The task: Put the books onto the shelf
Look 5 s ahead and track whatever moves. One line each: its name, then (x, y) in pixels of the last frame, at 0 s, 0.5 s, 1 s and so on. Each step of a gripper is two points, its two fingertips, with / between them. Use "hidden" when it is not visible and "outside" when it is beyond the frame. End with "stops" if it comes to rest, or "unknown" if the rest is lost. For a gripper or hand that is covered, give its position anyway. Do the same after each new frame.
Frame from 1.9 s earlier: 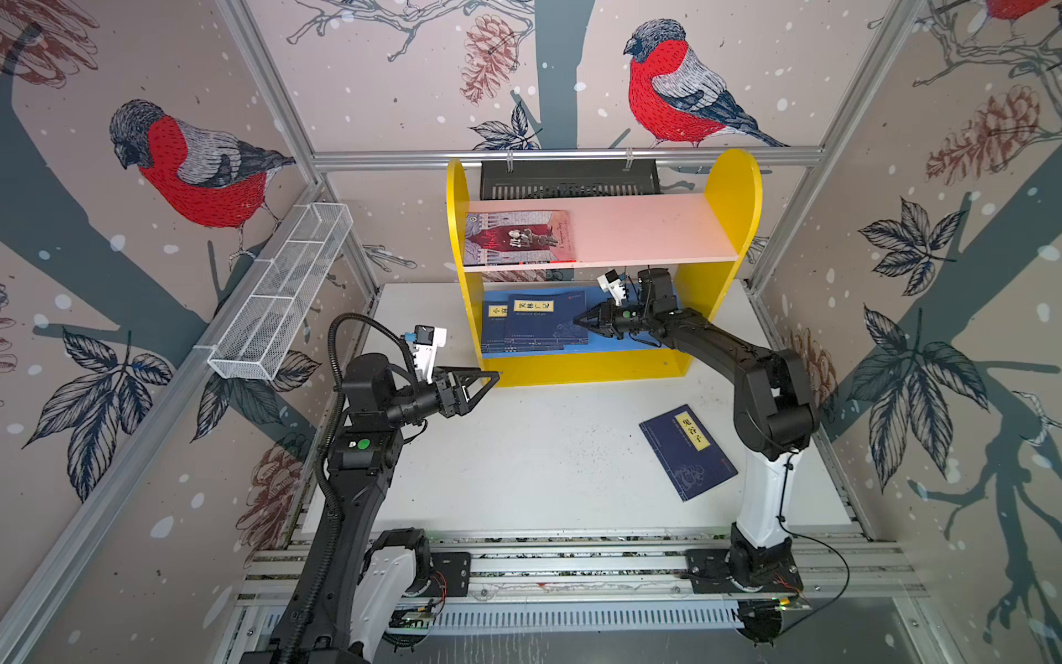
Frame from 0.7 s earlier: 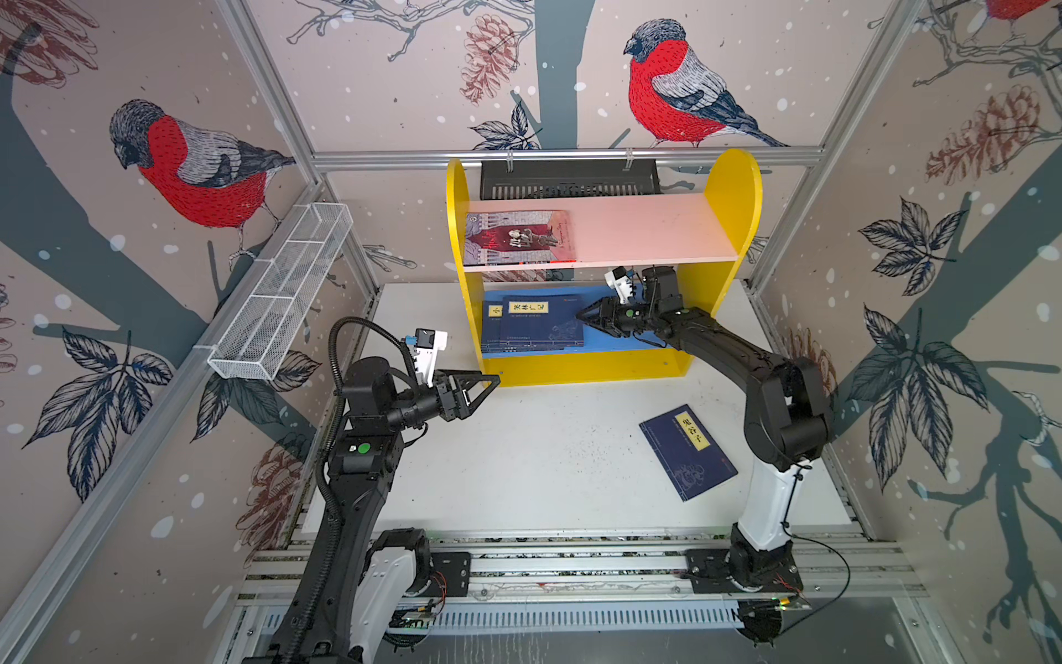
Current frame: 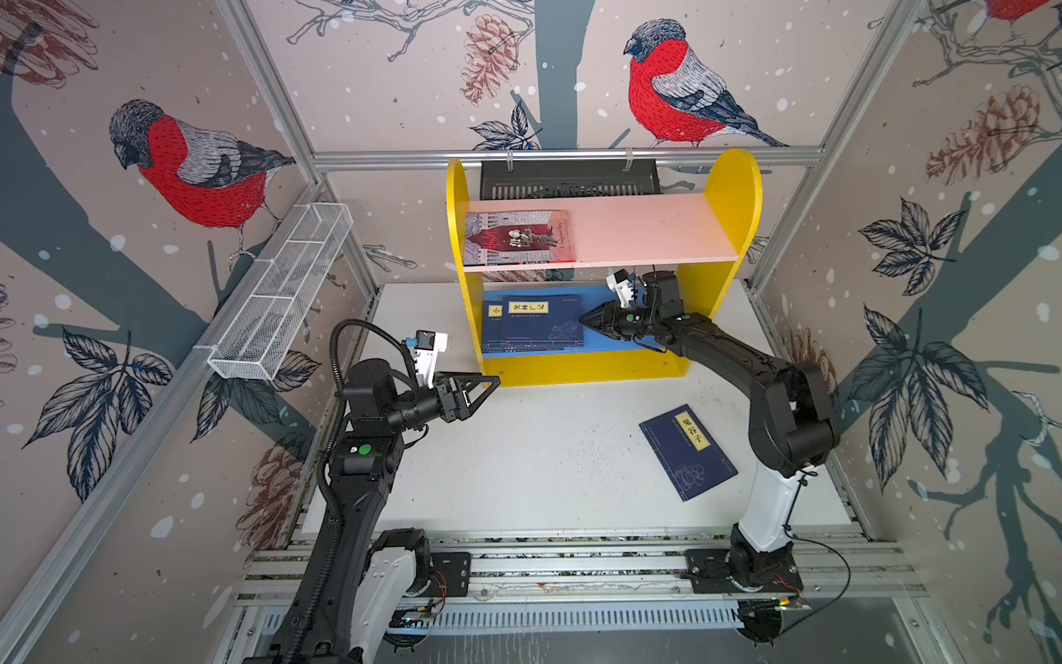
robot's left gripper: (483, 376)/(498, 380) (483, 376)/(498, 380) (481, 376)/(499, 381) (457, 378)/(486, 389) (459, 373)/(489, 391) (458, 360)/(490, 377) (462, 355)/(493, 371) (460, 347)/(491, 362) (460, 343)/(491, 356) stops
robot's right gripper: (579, 319)/(584, 322) (576, 320)/(578, 322) (573, 319)/(575, 321) (572, 319)/(575, 321) (572, 326)/(576, 328) (569, 326)/(572, 329) (565, 324)/(568, 326) stops

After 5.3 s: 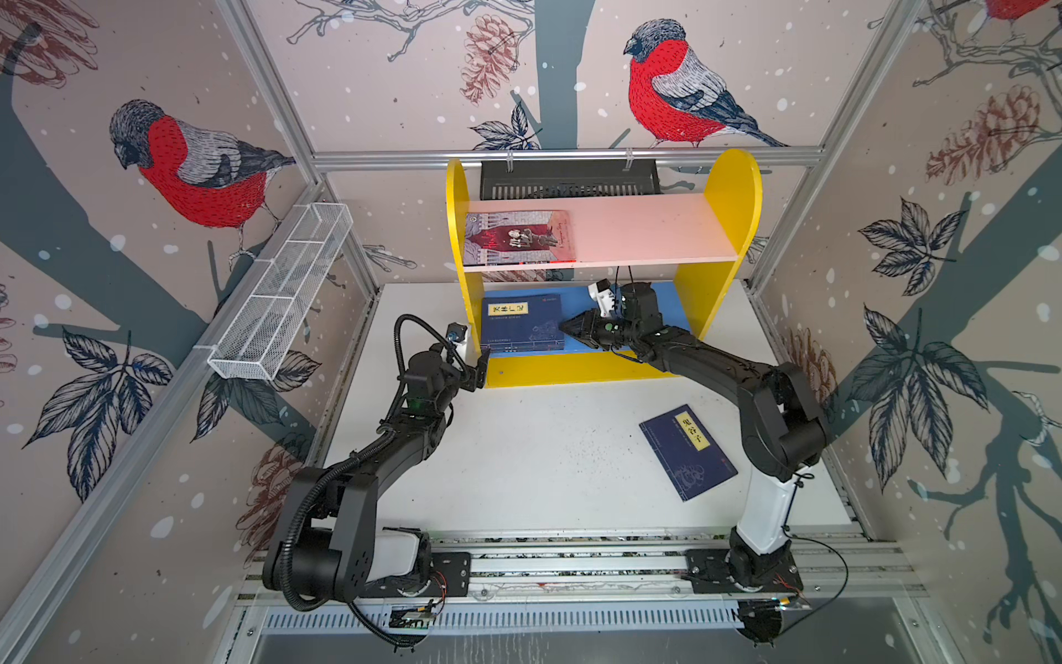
dark blue book with yellow label: (689, 452) (689, 452) (689, 452) (689, 452) (689, 452) (689, 452) (689, 452) (689, 452) (687, 452) (682, 452) (660, 450)
robot's left gripper: (457, 340)/(488, 350) (457, 340)/(487, 350) (455, 336)/(486, 345) (456, 336)/(487, 345) (453, 343)/(486, 351) (441, 360)/(478, 369) (458, 373)/(492, 383) (490, 391)/(512, 395) (486, 404)/(505, 396) (473, 403)/(494, 392) (474, 418)/(494, 404)
robot's right gripper: (559, 327)/(563, 330) (559, 324)/(562, 327) (558, 326)/(561, 328) (558, 325)/(562, 328) (566, 318)/(574, 323) (585, 342)/(596, 347) (650, 389)/(669, 399) (707, 418)/(727, 437) (702, 426)/(721, 444) (692, 431)/(711, 447) (675, 428)/(696, 441)

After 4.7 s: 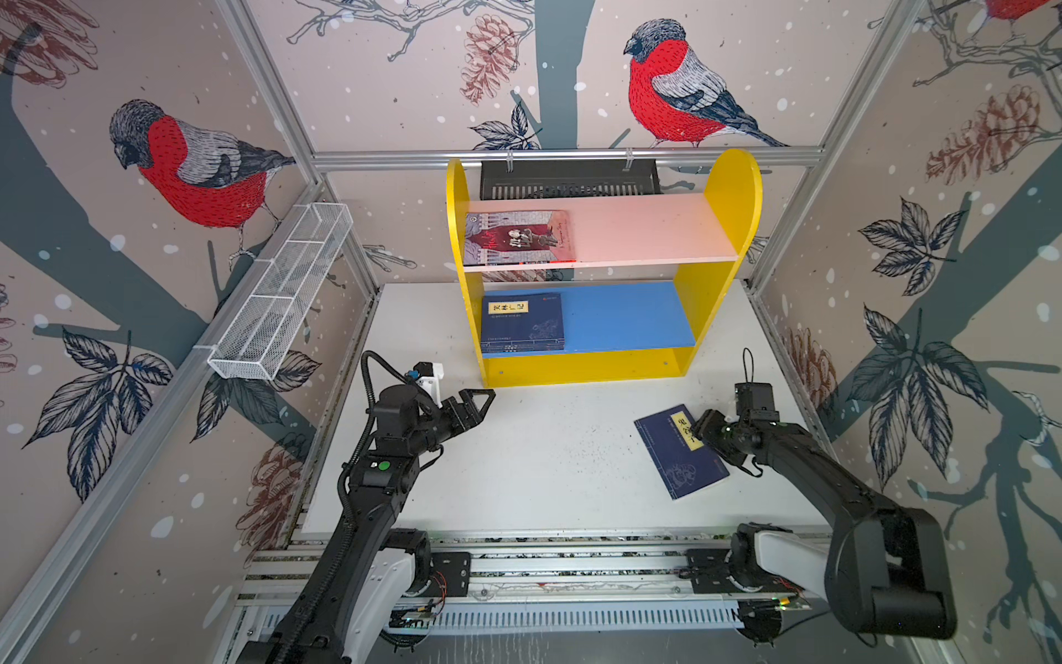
dark blue book with yellow label: (680, 452) (646, 449) (613, 449) (583, 452) (576, 453) (569, 453) stops
robot's left gripper: (472, 404)/(493, 393) (477, 426)/(495, 411) (481, 430)/(501, 415) (488, 438)/(509, 424) (503, 443)/(524, 433) (519, 454)/(538, 445) (525, 454)/(543, 444) (530, 455)/(548, 445) (532, 451)/(548, 442) (527, 447)/(546, 439) (523, 441)/(542, 438)
robot's right gripper: (692, 429)/(712, 445) (654, 428)/(674, 438) (616, 432)/(635, 438) (584, 446)/(603, 449) (593, 446)/(609, 450) (586, 454)/(598, 457) (587, 456)/(593, 458) (580, 455)/(589, 458) (579, 454)/(583, 455) stops

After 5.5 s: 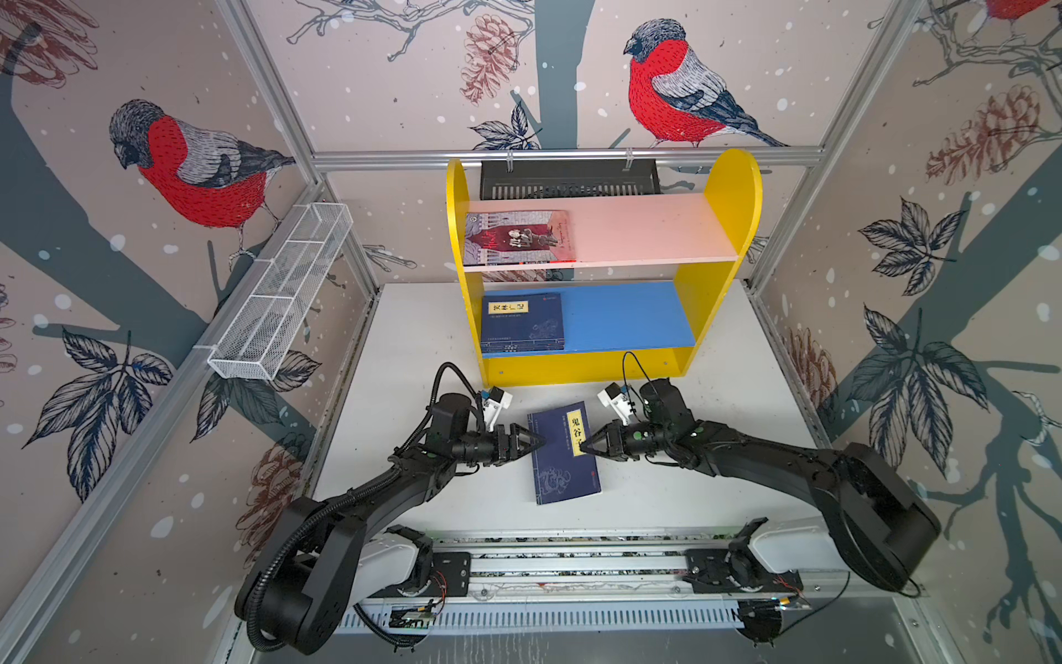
dark blue book with yellow label: (564, 452) (564, 447) (565, 445) (561, 445) (555, 441) (552, 432) (550, 406) (539, 382) (536, 367) stops
robot's left gripper: (532, 447)/(545, 442) (532, 445)/(545, 440) (531, 443)/(545, 438) (537, 441)/(545, 435) (537, 433)/(538, 432) (534, 422)/(535, 422) (531, 399)/(533, 399) (519, 378)/(520, 376) (516, 364)/(517, 363) stops
robot's right gripper: (581, 448)/(582, 449) (579, 445)/(580, 445) (584, 439)/(585, 440) (578, 440)/(579, 440) (573, 437)/(576, 438) (588, 422)/(600, 427) (623, 402)/(633, 409) (608, 410)/(613, 418) (586, 411)/(590, 420) (567, 396)/(568, 408) (560, 391)/(561, 404)

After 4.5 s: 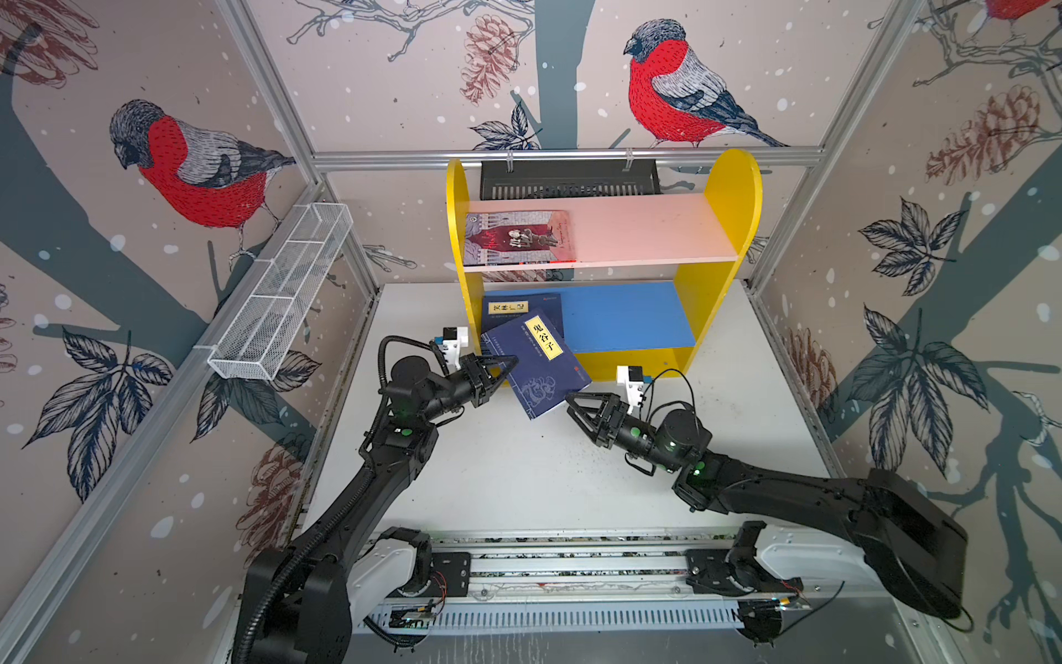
dark blue book with yellow label: (536, 364) (536, 365) (534, 368) (533, 372) (532, 376) (531, 380) (533, 388) (534, 392) (528, 375) (524, 370) (518, 367)
robot's left gripper: (516, 361)/(517, 359) (516, 362)/(516, 360) (515, 365)/(515, 363) (514, 370)/(514, 368) (511, 383)/(513, 373) (509, 391)/(514, 382) (507, 388)/(510, 381) (508, 383)/(508, 382) (503, 370)/(503, 369) (498, 366)/(498, 365) (493, 366)/(493, 364)
robot's right gripper: (567, 397)/(568, 408) (560, 391)/(561, 404) (568, 382)/(568, 393) (570, 384)/(570, 387) (566, 377)/(566, 378) (566, 376)/(566, 377) (571, 386)/(571, 386) (572, 385)/(574, 388) (562, 386)/(564, 392) (558, 386)/(558, 391) (546, 383)/(546, 388)

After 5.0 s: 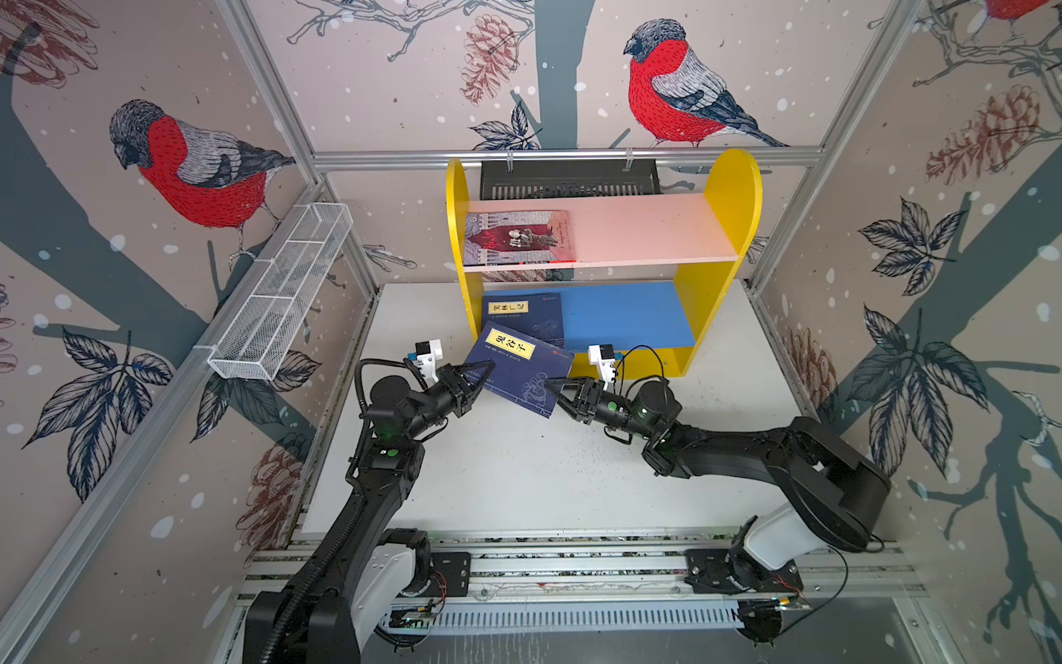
dark blue book with yellow label: (518, 367) (518, 367) (541, 346) (559, 334) (556, 325) (551, 320) stops
robot's right gripper: (546, 383)/(546, 388) (543, 377)/(543, 378) (569, 355)/(569, 356) (584, 339)/(584, 340) (580, 330)/(580, 331) (574, 324)/(574, 326) (570, 321)/(570, 322) (569, 320)/(573, 327) (576, 328)/(581, 336) (578, 328)/(578, 329) (577, 323)/(578, 324)

